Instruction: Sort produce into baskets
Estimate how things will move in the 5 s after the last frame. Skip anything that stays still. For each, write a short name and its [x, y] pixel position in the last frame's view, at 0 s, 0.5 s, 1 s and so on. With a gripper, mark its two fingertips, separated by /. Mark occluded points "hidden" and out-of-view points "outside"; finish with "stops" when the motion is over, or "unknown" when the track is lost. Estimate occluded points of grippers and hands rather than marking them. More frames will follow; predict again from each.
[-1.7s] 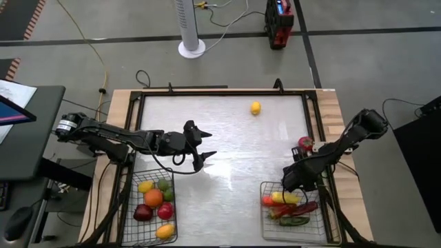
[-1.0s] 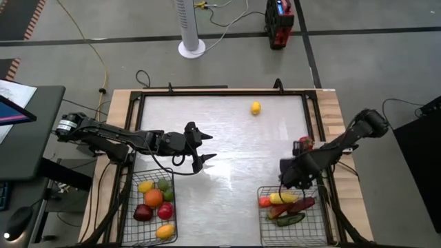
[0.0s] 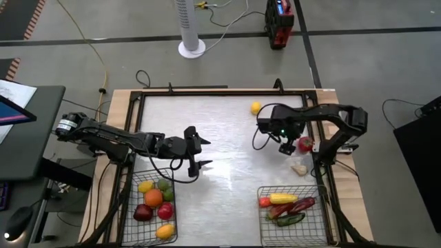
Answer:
red tomato: [305, 144] [303, 144] [301, 144] [291, 147] [253, 163] [233, 180] [203, 187] [179, 190] [162, 191] [161, 188] [160, 186]
robot's left gripper: [211, 143]/[213, 160] [210, 143]/[212, 160] [210, 143]/[212, 160] [209, 137]/[211, 155] [202, 160]/[198, 178] [201, 157]/[199, 174] [194, 124]/[199, 142] [192, 109]/[200, 125] [192, 107]/[199, 124] [193, 110]/[200, 127] [197, 119]/[203, 136]
robot's right gripper: [297, 148]/[303, 133] [304, 151]/[310, 136] [304, 150]/[310, 137] [290, 151]/[296, 139] [253, 171]/[255, 156] [235, 189]/[233, 172] [206, 195]/[202, 177] [178, 203]/[173, 185] [165, 201]/[160, 183] [171, 193]/[166, 173] [215, 161]/[216, 142]

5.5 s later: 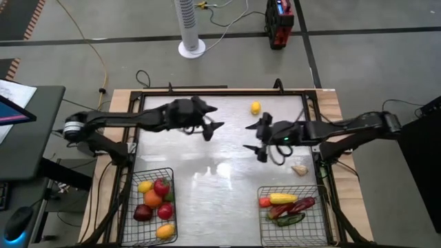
robot's left gripper: [217, 109]/[224, 122] [241, 103]/[247, 115] [249, 99]/[257, 109] [251, 100]/[258, 109] [241, 105]/[247, 114] [225, 127]/[229, 137] [223, 143]/[227, 154] stops
robot's right gripper: [243, 145]/[246, 128] [259, 136]/[262, 118] [260, 131]/[265, 114] [260, 133]/[265, 116] [262, 133]/[268, 117] [253, 113]/[264, 104] [251, 112]/[264, 105] [249, 111]/[263, 106] [248, 111]/[262, 106] [248, 110]/[262, 105] [247, 109]/[259, 105]

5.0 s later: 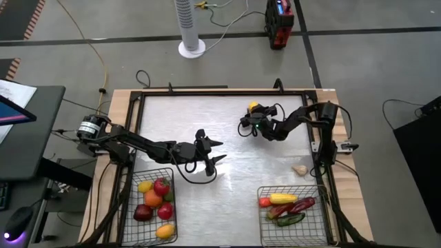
yellow lemon: [254, 107] [251, 110] [239, 137] [221, 160] [194, 179] [174, 188] [167, 188] [166, 191] [167, 202] stops
robot's left gripper: [223, 144]/[226, 155] [223, 144]/[226, 155] [222, 145]/[225, 156] [210, 129]/[214, 141] [195, 116]/[198, 129] [188, 120]/[189, 133] [187, 121]/[189, 134] [180, 120]/[181, 133] [183, 124]/[183, 137] [195, 124]/[198, 137] [194, 119]/[197, 132]
robot's right gripper: [248, 109]/[259, 105] [245, 113]/[254, 109] [235, 144]/[240, 135] [223, 159]/[225, 147] [195, 188]/[193, 175] [173, 196]/[170, 184] [168, 194]/[165, 177] [178, 191]/[174, 172] [207, 185]/[205, 167] [260, 162]/[268, 147] [296, 168]/[309, 158]

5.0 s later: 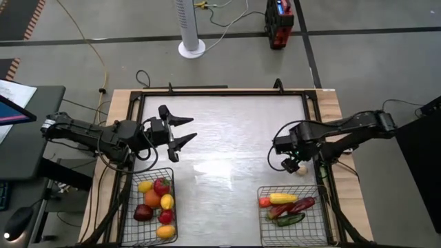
white garlic bulb: [300, 169] [300, 169] [299, 169] [299, 169] hidden hidden hidden [296, 230] stops
robot's left gripper: [194, 119]/[197, 132] [194, 119]/[197, 132] [194, 119]/[197, 132] [194, 119]/[197, 133] [192, 118]/[196, 132] [192, 118]/[196, 132] [192, 119]/[196, 132] [195, 126]/[196, 140] [199, 124]/[201, 138] [194, 121]/[198, 132] [177, 119]/[181, 129]
robot's right gripper: [296, 168]/[309, 158] [297, 174]/[310, 164] [299, 177]/[310, 167] [301, 178]/[309, 169] [292, 174]/[298, 167] [288, 178]/[294, 171] [296, 205]/[300, 195] [292, 199]/[298, 186] [272, 176]/[272, 163] [279, 162]/[276, 148] [290, 155]/[287, 141]

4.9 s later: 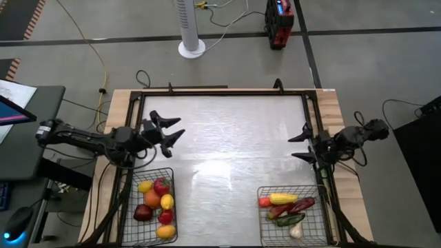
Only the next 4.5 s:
robot's left gripper: [181, 119]/[185, 129] [171, 126]/[173, 136] [171, 134]/[172, 144] [171, 136]/[172, 146] [174, 141]/[176, 152] stops
robot's right gripper: [291, 155]/[287, 141] [286, 156]/[283, 142] [281, 157]/[279, 144] stops

